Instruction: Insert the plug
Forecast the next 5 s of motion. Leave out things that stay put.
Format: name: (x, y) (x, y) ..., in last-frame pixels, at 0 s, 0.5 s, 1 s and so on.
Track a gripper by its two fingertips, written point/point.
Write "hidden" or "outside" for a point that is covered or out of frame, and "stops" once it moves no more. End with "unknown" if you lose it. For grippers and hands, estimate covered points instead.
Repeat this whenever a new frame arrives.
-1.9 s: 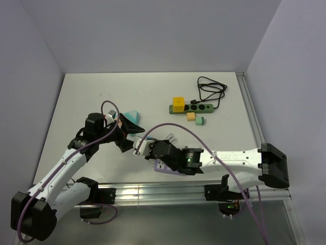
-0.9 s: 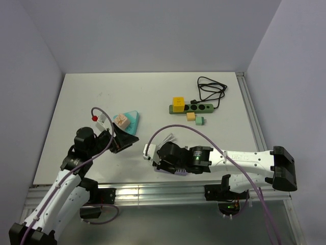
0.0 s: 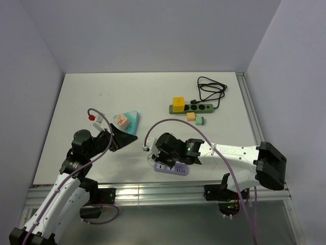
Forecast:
purple power strip: (171, 168) (171, 168) (170, 168) (170, 167) (171, 165) (170, 163) (169, 161) (167, 159) (163, 157) (159, 155) (156, 154)
blue plug adapter: hidden hidden (159, 158) (159, 157) (161, 155) (161, 152) (160, 149) (158, 146) (155, 144) (152, 143) (150, 141)
bundled white cord: (162, 145) (162, 145) (162, 145) (163, 144) (164, 143) (164, 142) (164, 139) (164, 138) (162, 136) (160, 135) (158, 133)
robot's left gripper: (130, 140)/(137, 137) (130, 140)/(137, 137) (131, 141)/(138, 138) (133, 142)/(140, 140) (136, 155)/(143, 153) (140, 158)/(147, 157) (142, 157)/(150, 156) (139, 151)/(148, 150) (132, 149)/(140, 147) (135, 150)/(142, 148) (134, 151)/(142, 148)
robot's right gripper: (162, 163)/(163, 160) (161, 163)/(162, 160) (161, 163)/(162, 160) (161, 160)/(162, 157) (162, 157)/(164, 154) (162, 155)/(163, 153) (161, 152)/(163, 150) (161, 148)/(163, 146) (153, 146)/(155, 144) (152, 145)/(154, 144) (150, 143)/(151, 142)

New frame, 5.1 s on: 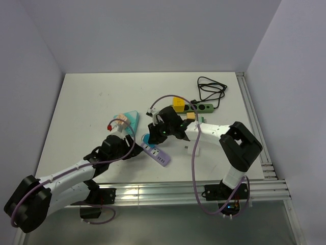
purple power strip: (155, 154) (153, 153) (151, 152) (150, 152) (150, 151) (149, 149) (148, 150) stops
blue plug adapter: (149, 140) (146, 140) (144, 139) (144, 139) (144, 138) (143, 136) stops
robot's left gripper: (134, 151)/(142, 148) (133, 151)/(141, 148) (132, 149)/(140, 146) (132, 148)/(139, 145) (132, 146)/(139, 143) (133, 145)/(139, 142) (132, 143)/(138, 141) stops
robot's right gripper: (150, 143)/(151, 142) (147, 141)/(149, 139) (144, 142)/(146, 141) (143, 142)/(145, 141) (144, 141)/(145, 140) (144, 140)/(146, 139) (142, 137)/(144, 137) (142, 140)/(144, 139) (141, 141)/(143, 140) (142, 142)/(143, 141) (141, 139)/(142, 139)

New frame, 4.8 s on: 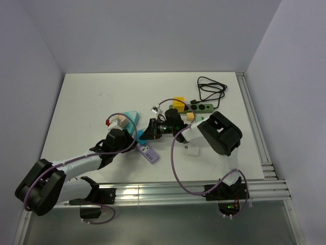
purple power strip: (147, 150) (146, 149) (145, 149) (145, 149) (145, 148) (145, 147) (145, 146) (144, 144) (144, 142) (145, 141) (146, 146)
blue plug adapter: (142, 137) (141, 136) (140, 135) (140, 135) (141, 135) (141, 133) (142, 133) (142, 131) (142, 129) (142, 129) (144, 132)
robot's left gripper: (130, 144)/(136, 142) (130, 142)/(135, 140) (129, 137)/(133, 136) (130, 142)/(135, 141) (131, 135)/(135, 134) (135, 135)/(137, 134) (135, 128)/(136, 127) (138, 131)/(138, 131) (138, 128)/(138, 128) (138, 128)/(138, 128) (133, 140)/(133, 140)
robot's right gripper: (142, 141)/(143, 141) (141, 139)/(142, 139) (141, 139)/(142, 139) (141, 140)/(142, 140) (141, 140)/(142, 140) (142, 137)/(143, 138) (142, 137)/(143, 138) (142, 134)/(143, 135) (142, 134)/(143, 135) (142, 132)/(144, 133) (144, 136)/(145, 136)

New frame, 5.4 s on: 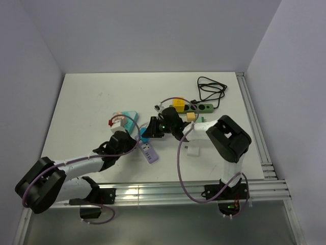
purple power strip: (147, 149) (148, 146) (149, 143) (150, 141) (150, 140) (150, 140) (151, 140) stops
blue plug adapter: (145, 135) (146, 132) (146, 129) (147, 126) (147, 125) (147, 124) (149, 126) stops
bundled white cord: (153, 124) (154, 121) (154, 119) (154, 118) stops
robot's left gripper: (136, 141)/(136, 141) (139, 139)/(139, 139) (143, 133)/(143, 133) stops
robot's right gripper: (144, 137)/(146, 137) (143, 137)/(145, 138) (147, 132)/(150, 132) (148, 129)/(151, 129) (149, 129)/(152, 129) (148, 128)/(150, 128) (150, 129)/(152, 129) (149, 131)/(152, 131) (148, 132)/(155, 132) (149, 135)/(159, 135) (152, 137)/(164, 136)

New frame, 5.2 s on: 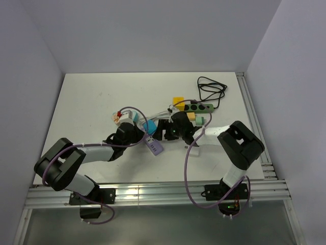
blue plug adapter: (150, 127) (149, 127) (149, 127) (149, 127) (150, 127) (152, 125) (156, 134) (155, 134) (153, 134) (151, 133) hidden
robot's right gripper: (153, 136)/(165, 136) (152, 138)/(163, 137) (150, 130)/(159, 130) (149, 128)/(152, 128) (150, 127)/(151, 127) (153, 126)/(154, 127) (156, 134)/(158, 134) (156, 135)/(157, 135) (154, 135)/(156, 135) (151, 134)/(153, 134) (149, 131)/(152, 131)

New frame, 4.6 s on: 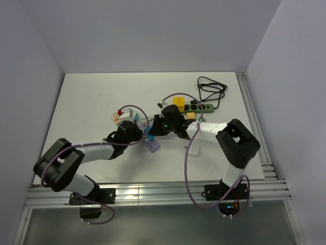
purple power strip: (149, 139) (147, 136) (148, 133) (150, 127) (154, 116) (155, 113) stops
blue plug adapter: (150, 133) hidden hidden hidden hidden hidden hidden hidden (156, 107) stops
bundled white cord: (154, 117) (155, 115) hidden hidden hidden hidden hidden hidden (160, 102) stops
small orange plug: (191, 116) (191, 116) (191, 116) (191, 116) hidden hidden hidden hidden hidden (189, 118) (185, 126)
robot's left gripper: (141, 131)/(141, 131) (143, 130)/(143, 130) (134, 128)/(134, 128) (128, 131)/(128, 131) (127, 131)/(127, 131) (127, 130)/(127, 130) (127, 131)/(127, 130) (122, 130)/(132, 126) (123, 134)/(133, 131) (123, 133)/(133, 130) (126, 135)/(136, 132)
robot's right gripper: (151, 133)/(153, 133) (149, 131)/(152, 131) (151, 127)/(154, 127) (152, 123)/(155, 122) (156, 110)/(159, 110) (155, 115)/(167, 112) (160, 119)/(174, 116) (180, 120)/(195, 122) (183, 115)/(197, 117) (185, 114)/(193, 115) (183, 122)/(190, 122)

